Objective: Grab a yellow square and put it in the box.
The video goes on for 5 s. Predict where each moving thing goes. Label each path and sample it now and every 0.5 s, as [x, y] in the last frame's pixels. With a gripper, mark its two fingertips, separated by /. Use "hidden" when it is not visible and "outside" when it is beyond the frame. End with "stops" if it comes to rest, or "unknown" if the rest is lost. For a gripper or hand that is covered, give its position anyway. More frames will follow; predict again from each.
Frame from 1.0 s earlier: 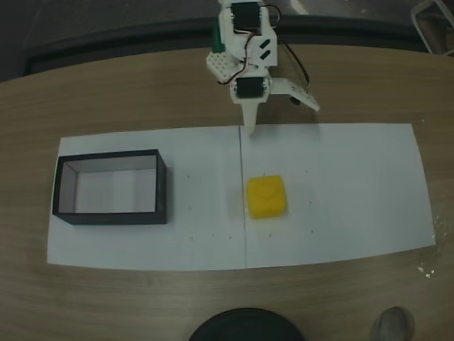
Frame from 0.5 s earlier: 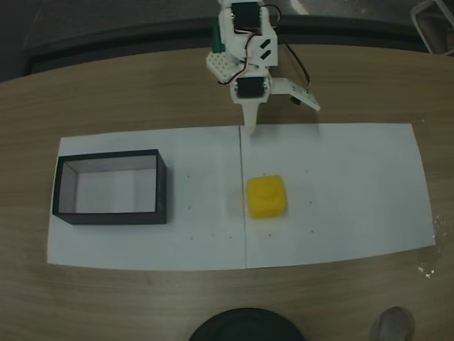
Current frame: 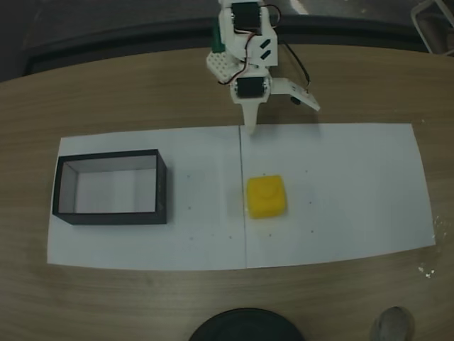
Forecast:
yellow cube block: [266, 197] [266, 197] [266, 197] [266, 197] [264, 194] [157, 143] [101, 145] [101, 171] [105, 182] [110, 194] [111, 197]
white robot gripper: [250, 134]/[250, 131] [248, 141]/[248, 138] [277, 140]/[265, 130] [275, 197]/[269, 164] [271, 212]/[267, 178] [152, 160]/[173, 134] [86, 156]/[115, 137] outside outside outside [272, 86]/[270, 83]

